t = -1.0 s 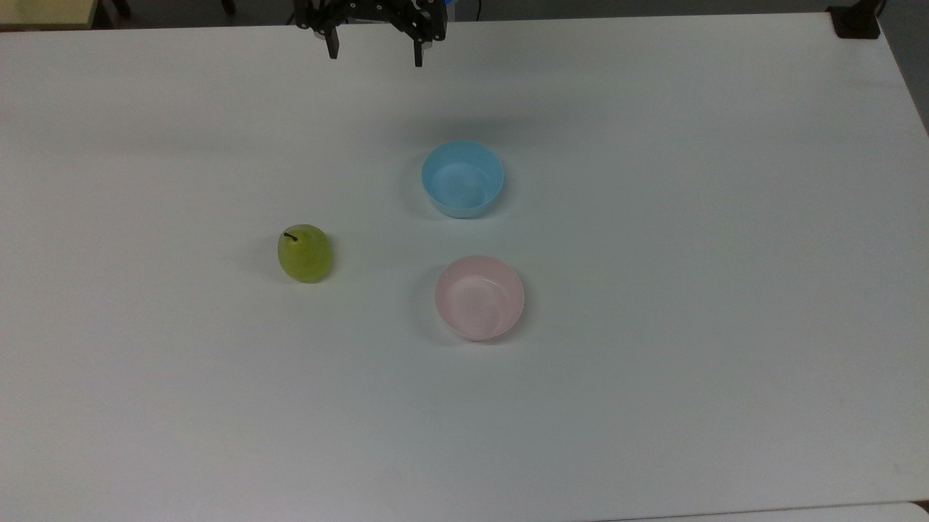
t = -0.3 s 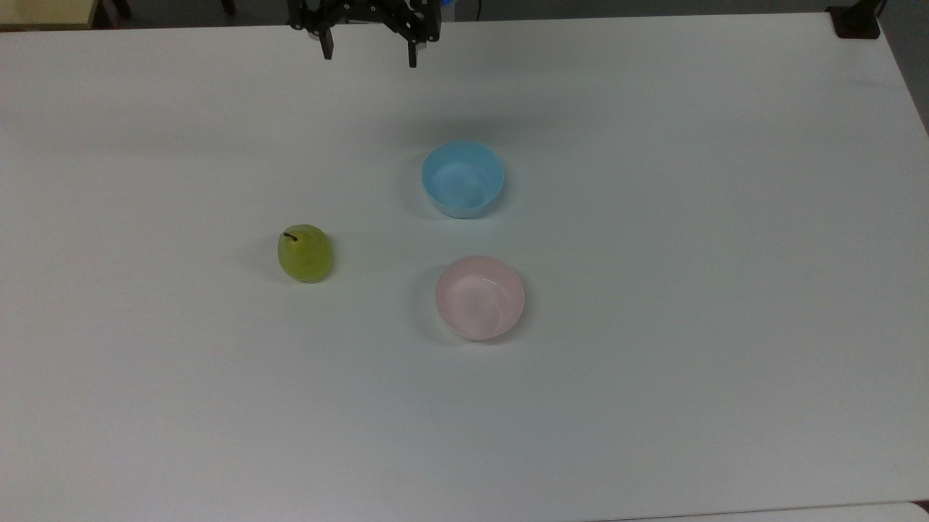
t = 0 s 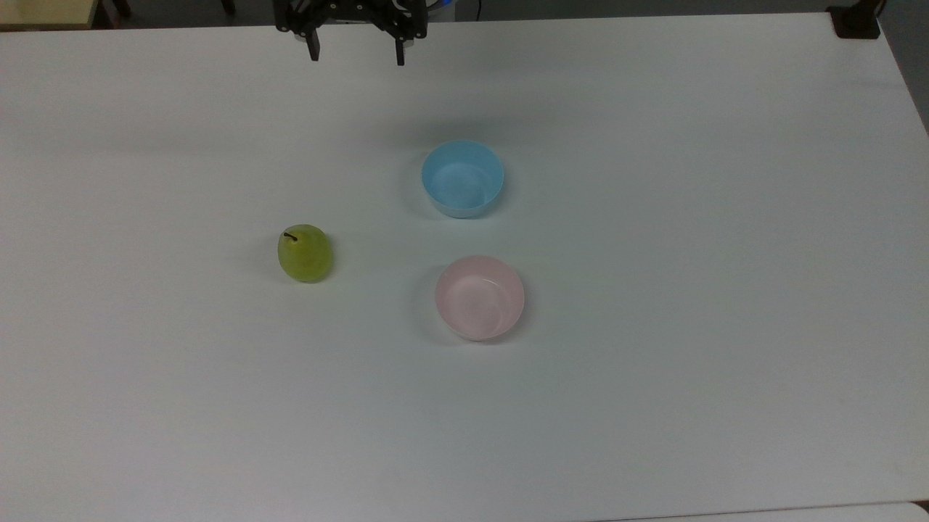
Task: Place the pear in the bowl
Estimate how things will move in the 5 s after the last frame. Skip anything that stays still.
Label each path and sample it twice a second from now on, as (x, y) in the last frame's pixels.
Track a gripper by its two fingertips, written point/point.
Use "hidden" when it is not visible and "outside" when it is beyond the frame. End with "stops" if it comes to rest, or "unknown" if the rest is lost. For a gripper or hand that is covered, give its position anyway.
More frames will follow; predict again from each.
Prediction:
green pear: (305, 254) (305, 254) (305, 254) (305, 254) (303, 254) (295, 251) (273, 219) (335, 218) (431, 243) (474, 276) (488, 294)
gripper: (321, 60)/(398, 64) (274, 106)/(350, 110) (268, 173)/(340, 179) (278, 227)/(345, 229) (269, 253)/(332, 255) (273, 258)/(324, 259) (239, 215)/(295, 219) (305, 216)/(363, 220) (413, 250)/(470, 249) (457, 291)/(511, 288) (463, 300)/(514, 297)

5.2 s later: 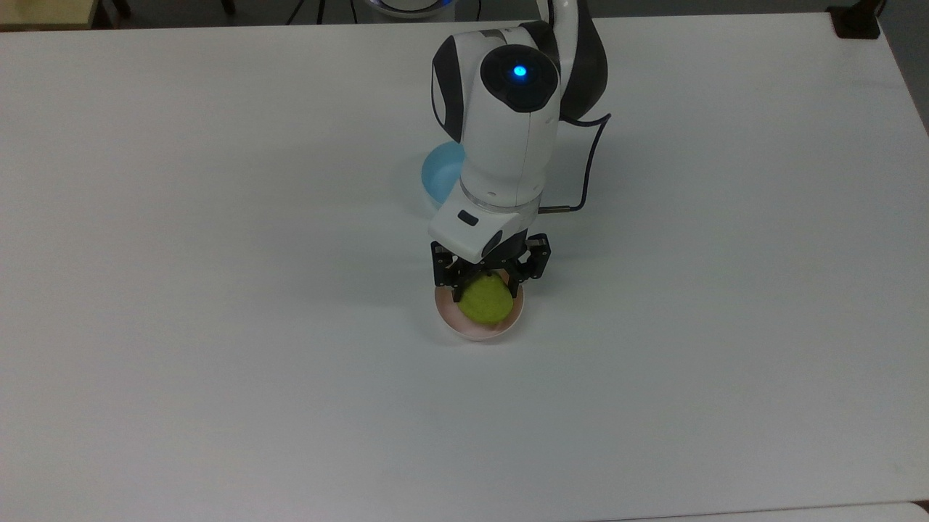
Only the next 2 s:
gripper: (460, 303)/(511, 300) (454, 305)/(510, 301) (427, 281)/(497, 281) (359, 124)/(438, 133) unknown

